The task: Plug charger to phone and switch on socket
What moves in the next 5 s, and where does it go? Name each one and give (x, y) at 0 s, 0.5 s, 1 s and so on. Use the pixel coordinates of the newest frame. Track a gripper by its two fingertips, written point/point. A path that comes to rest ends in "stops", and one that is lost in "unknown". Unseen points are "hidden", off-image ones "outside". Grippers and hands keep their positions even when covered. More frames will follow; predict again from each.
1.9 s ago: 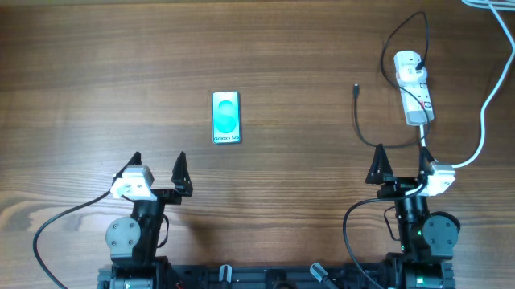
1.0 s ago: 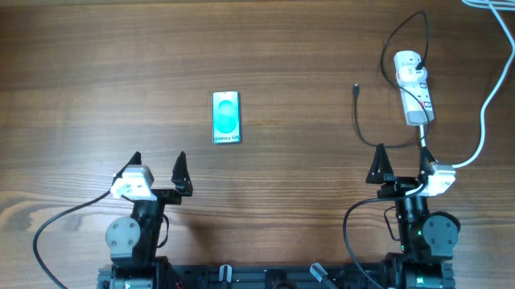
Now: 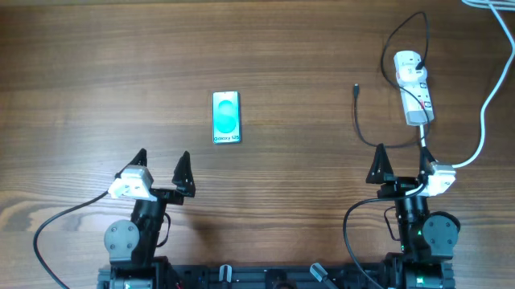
phone with turquoise screen: (226, 117) (226, 117) (226, 117) (226, 117) (226, 117) (226, 117) (226, 117) (225, 117) (224, 118) (224, 116) (247, 111)
robot's left gripper: (145, 150)/(185, 152) (128, 139)/(175, 150) (168, 64)/(213, 61) (210, 105)/(245, 102) (212, 120)/(246, 120) (212, 123)/(247, 122) (211, 124)/(246, 121) (213, 124)/(236, 123) (215, 125)/(236, 125) (215, 121)/(237, 119) (240, 119)/(260, 108)
robot's right gripper: (380, 145)/(421, 147) (380, 145)/(421, 147) (380, 145)/(421, 147) (380, 145)/(421, 147) (380, 145)/(421, 147) (380, 145)/(421, 147) (380, 145)/(421, 147) (380, 145)/(421, 147) (380, 145)/(421, 147) (380, 145)/(421, 147) (370, 146)/(390, 150)

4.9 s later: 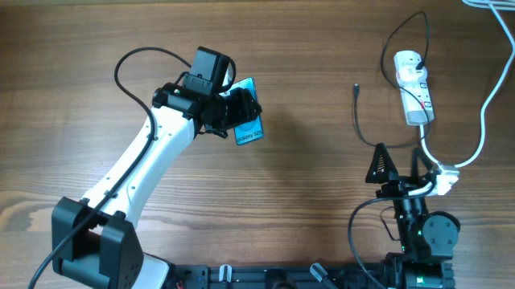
phone with turquoise screen: (245, 112) (251, 107) (257, 102) (263, 99) (267, 101) (271, 103) (276, 105) (279, 105) (275, 99) (270, 93) (267, 91)
robot's left gripper: (236, 119)/(257, 111) (268, 119)/(281, 99) (267, 115)/(275, 93) (253, 109)/(263, 88) (258, 113)/(269, 92) (265, 117)/(278, 98) (265, 119)/(279, 96) (253, 111)/(279, 84) (270, 100)/(281, 79) (267, 87)/(270, 79) (266, 87)/(270, 77)
robot's right gripper: (379, 144)/(412, 148) (349, 156)/(364, 158) (342, 129)/(367, 140) (270, 133)/(302, 120) (259, 108)/(281, 103) (264, 107)/(273, 106) (271, 106)/(272, 106) (294, 110)/(294, 111) (277, 97)/(277, 98) (272, 92)/(272, 93) (272, 92)/(271, 93)

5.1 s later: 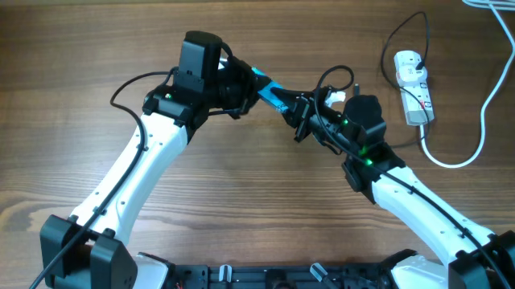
phone with turquoise screen: (267, 91) (249, 86) (255, 107) (255, 107) (253, 92) (248, 67) (246, 62) (244, 58) (242, 56) (245, 53) (222, 40)
black charger cable plug: (356, 91) (356, 91) hidden hidden (326, 105) (294, 122) (275, 115) (257, 108) (257, 107) (241, 100) (248, 93)
robot's left gripper: (268, 84)/(269, 81) (245, 79)/(245, 78) (257, 100)/(257, 99) (257, 101)/(258, 100) (251, 82)/(252, 81) (260, 58)/(260, 58) (255, 47)/(255, 47) (255, 46)/(255, 46) (253, 44)/(253, 44) (255, 40)/(255, 40) (216, 19)/(216, 19)
robot's right gripper: (272, 91)/(272, 92) (276, 99)/(285, 127) (345, 89)/(377, 97) (351, 93)/(358, 94) (322, 111)/(323, 111) (272, 137)/(272, 136) (260, 120)/(260, 120) (259, 116)/(259, 115) (261, 111)/(261, 111) (245, 105)/(245, 104) (264, 90)/(264, 90)

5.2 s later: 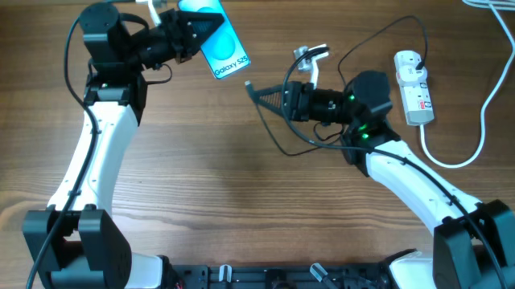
phone with turquoise screen: (214, 35) (223, 38) (226, 39) (223, 39) (224, 40) (225, 41) (227, 41) stops
robot's left gripper: (223, 20)/(223, 20) (230, 23)/(230, 22) (236, 26)/(236, 25) (231, 24)/(231, 24) (232, 25)/(232, 25) (235, 27)/(235, 26) stops

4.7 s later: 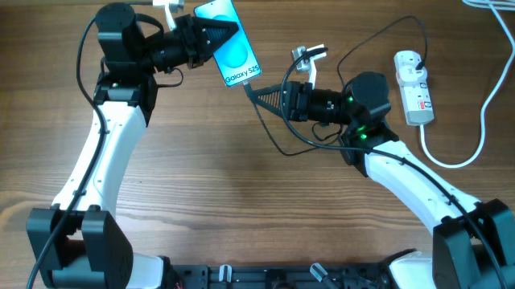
phone with turquoise screen: (228, 42) (231, 43) (236, 45) (238, 49) (239, 58) (247, 73) (259, 95) (270, 121) (276, 128) (286, 128) (286, 128)
black charger cable plug: (248, 89) (250, 91) (252, 95) (253, 99) (251, 108) (254, 121) (264, 137) (272, 155) (279, 162) (290, 161) (290, 161)
robot's left gripper: (237, 29)/(237, 28) (239, 30)/(239, 30) (248, 33)/(248, 33) (243, 32)/(244, 32) (252, 45)/(252, 45) (261, 64)/(261, 64) (278, 93)/(279, 92) (282, 119)/(283, 119) (280, 125)/(283, 123) (271, 128)/(278, 123) (199, 114)/(213, 109)
robot's right gripper: (252, 96)/(252, 96) (252, 95)/(252, 95) (253, 93)/(253, 93) (251, 104)/(251, 103) (252, 114)/(252, 113) (256, 121)/(257, 121) (341, 94)/(350, 99) (382, 88)/(414, 106) (398, 87)/(426, 112) (397, 89)/(426, 114) (424, 108)/(425, 108)

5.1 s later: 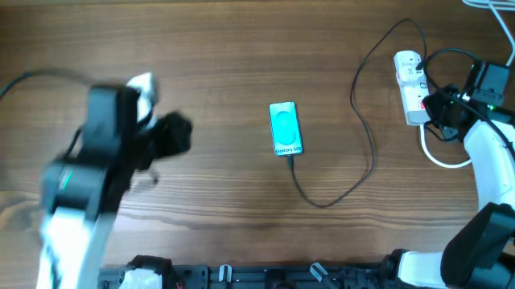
robot's left gripper: (169, 127)/(192, 121) (82, 241)/(132, 218) (81, 241)/(132, 218) (70, 272)/(117, 248) outside/(111, 277) outside/(111, 277) outside/(111, 277) (75, 230)/(120, 213) (128, 159)/(168, 151) (132, 155)/(174, 152) (132, 155)/(175, 152)
robot's right gripper: (433, 107)/(434, 107) (430, 87)/(430, 87) (423, 83)/(423, 84) (452, 85)/(452, 86) (458, 187)/(501, 214) (431, 132)/(471, 143) (382, 144)/(420, 148) stops

